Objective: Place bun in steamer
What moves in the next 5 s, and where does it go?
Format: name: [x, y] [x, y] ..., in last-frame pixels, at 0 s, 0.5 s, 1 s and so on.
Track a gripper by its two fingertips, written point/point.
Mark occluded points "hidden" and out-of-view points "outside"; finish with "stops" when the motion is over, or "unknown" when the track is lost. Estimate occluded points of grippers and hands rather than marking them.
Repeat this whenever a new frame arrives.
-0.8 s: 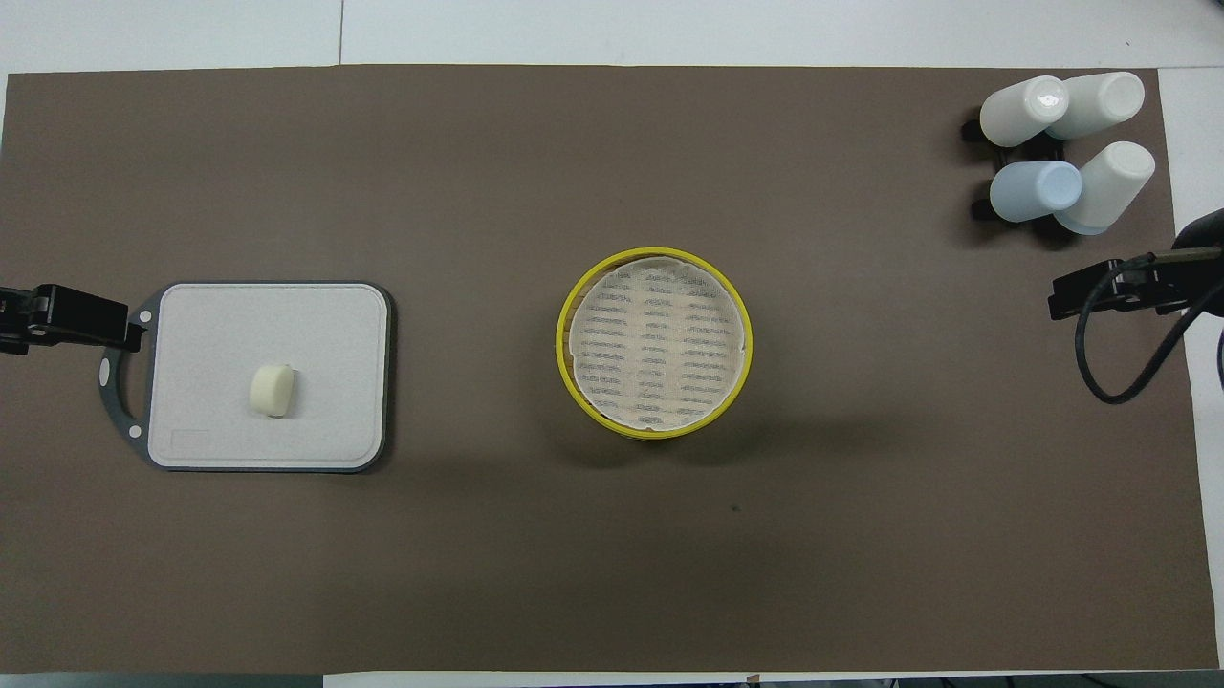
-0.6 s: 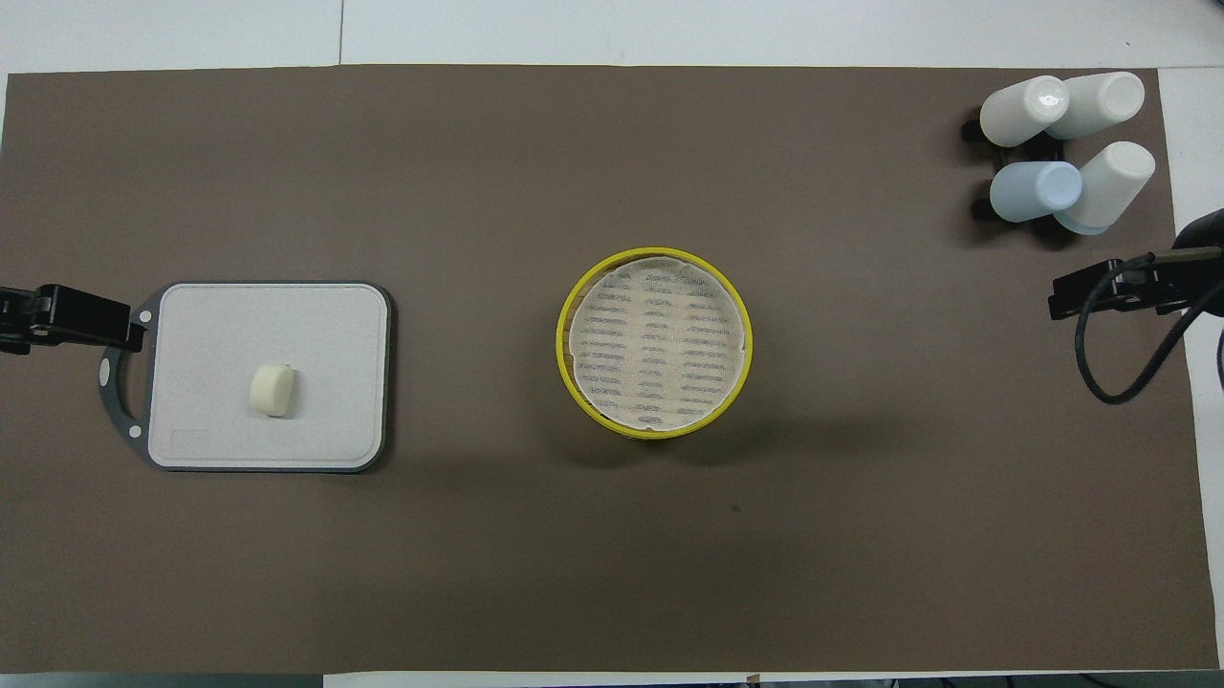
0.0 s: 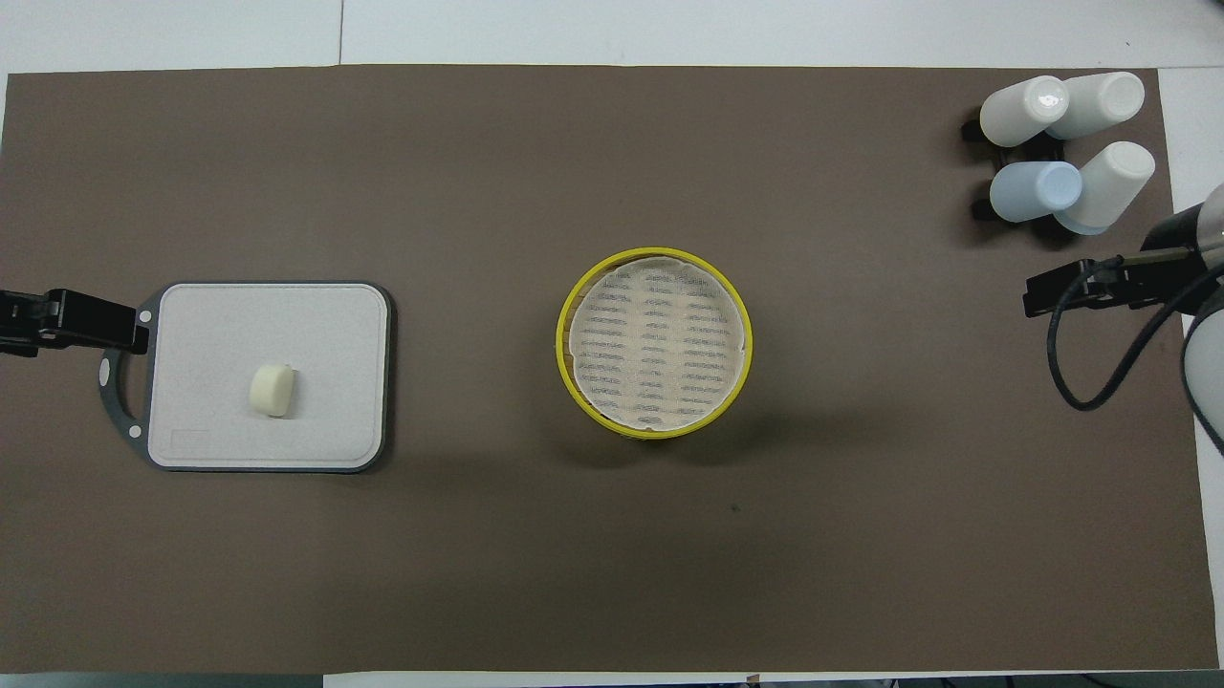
pale white bun: [273, 390] [273, 390] [273, 390] [273, 390] [277, 386] [262, 365] [239, 333] [314, 307] hidden hidden hidden
yellow-rimmed steamer lid: [654, 342] [654, 342] [654, 342] [654, 342] [654, 342] [657, 341] [703, 314] [845, 240] [967, 190] [991, 189] [986, 194]
robot's left gripper: [136, 340]/[31, 344] [237, 389]/[156, 388] [299, 406]/[230, 399] [313, 413]/[249, 404] [295, 406]/[272, 403] [283, 389]/[260, 385] [244, 357]/[218, 355] [306, 330]/[278, 333] [549, 341]/[522, 345] [649, 380]/[624, 382] [669, 378]/[631, 382]
robot's right gripper: [1126, 297]/[1030, 305] [904, 271]/[815, 272] [681, 308]/[596, 300] [615, 345]/[537, 335] [596, 356]/[533, 348] [593, 353]/[554, 349] [588, 343]/[581, 343] [773, 218]/[766, 220] [905, 197]/[897, 198] stops

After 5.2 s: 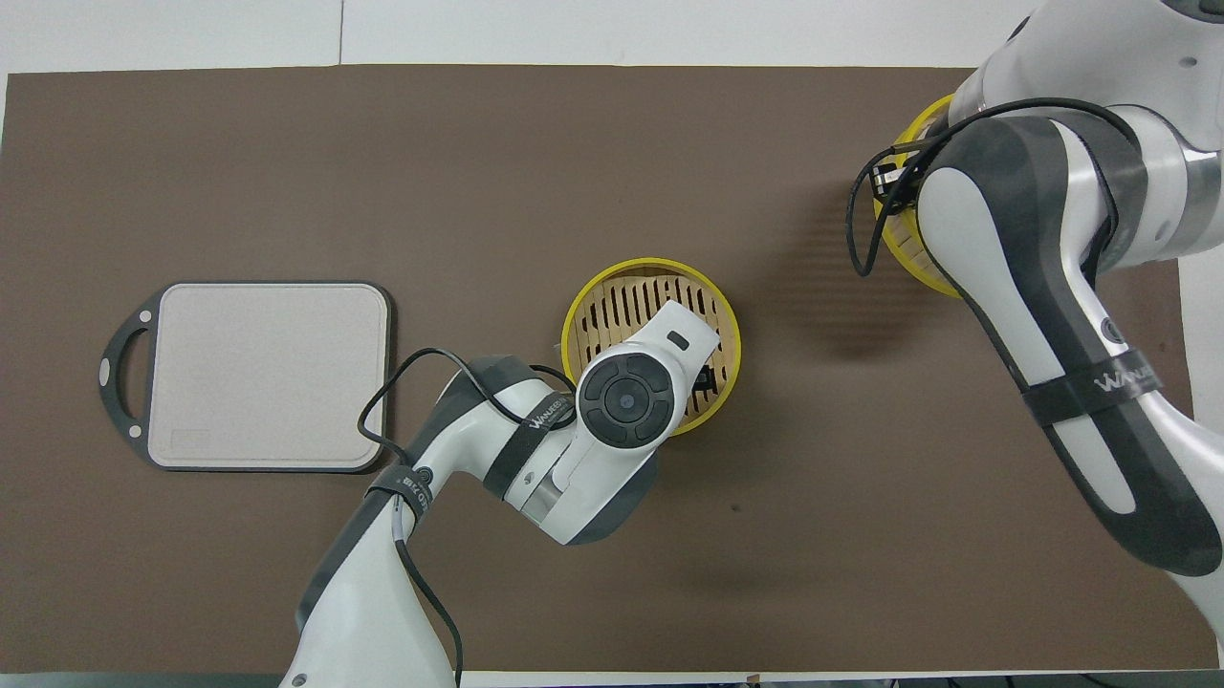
yellow-rimmed steamer lid: [983, 197] [935, 200] [757, 285] [678, 302] [670, 315] [665, 327] [657, 338] stops
robot's left gripper: [679, 375]/[619, 382] [570, 327]/[495, 346] [327, 313]/[240, 332] [217, 357]/[118, 367] [180, 375]/[76, 385] [158, 360]/[53, 370] [155, 349]/[48, 358] stops
robot's right gripper: [898, 204]/[890, 205] [848, 202]/[840, 203] [648, 282]/[640, 282] [581, 295]/[574, 295] [580, 311]/[573, 311] [567, 322]/[560, 322] [560, 335]/[553, 335] [562, 335]/[555, 334] [585, 330]/[547, 328] [786, 227]/[701, 233] [1016, 213]/[921, 225]

